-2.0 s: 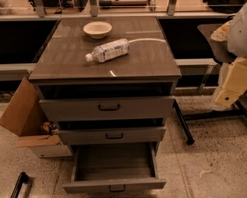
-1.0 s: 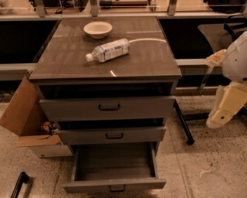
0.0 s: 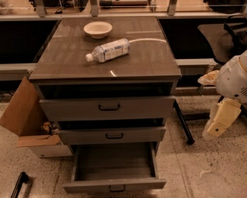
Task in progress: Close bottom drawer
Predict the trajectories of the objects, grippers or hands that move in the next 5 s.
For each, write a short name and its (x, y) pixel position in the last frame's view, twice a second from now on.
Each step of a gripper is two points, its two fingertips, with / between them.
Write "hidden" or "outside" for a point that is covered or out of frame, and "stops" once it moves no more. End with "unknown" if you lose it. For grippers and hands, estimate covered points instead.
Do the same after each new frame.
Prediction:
robot gripper with yellow fingers: (199, 81)/(207, 137) (193, 103)/(200, 154) (189, 124)/(191, 172) (185, 139)/(184, 186) (180, 143)/(179, 189) (173, 151)/(172, 196) (169, 156)/(168, 196) (166, 157)/(166, 196) (161, 157)/(163, 196) (156, 159)/(161, 196) (156, 160)/(162, 196)

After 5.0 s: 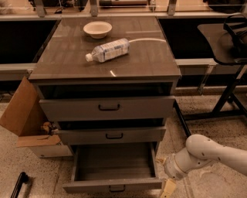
robot gripper with yellow fingers: (156, 160)/(162, 196) (151, 162)/(162, 196) (149, 165)/(163, 196) (148, 167)/(163, 196) (148, 169)/(164, 196) (147, 170)/(164, 196) (149, 172)/(167, 196) (151, 181)/(163, 196) (151, 187)/(160, 196) (151, 191)/(156, 196) (151, 193)/(154, 196)

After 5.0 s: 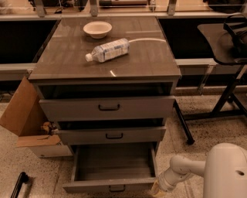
grey drawer with black handle: (115, 169) (115, 168) (115, 166) (114, 162) (114, 161) (114, 159) (114, 156) (114, 154) (113, 152) stops
robot gripper with yellow fingers: (151, 193)/(154, 196) (149, 190)/(152, 194) (149, 187)/(151, 191) (148, 180)/(150, 183) (147, 177)/(150, 181) (146, 173)/(149, 177) (145, 167)/(147, 171) (144, 162)/(146, 166) (144, 157)/(146, 160) stops

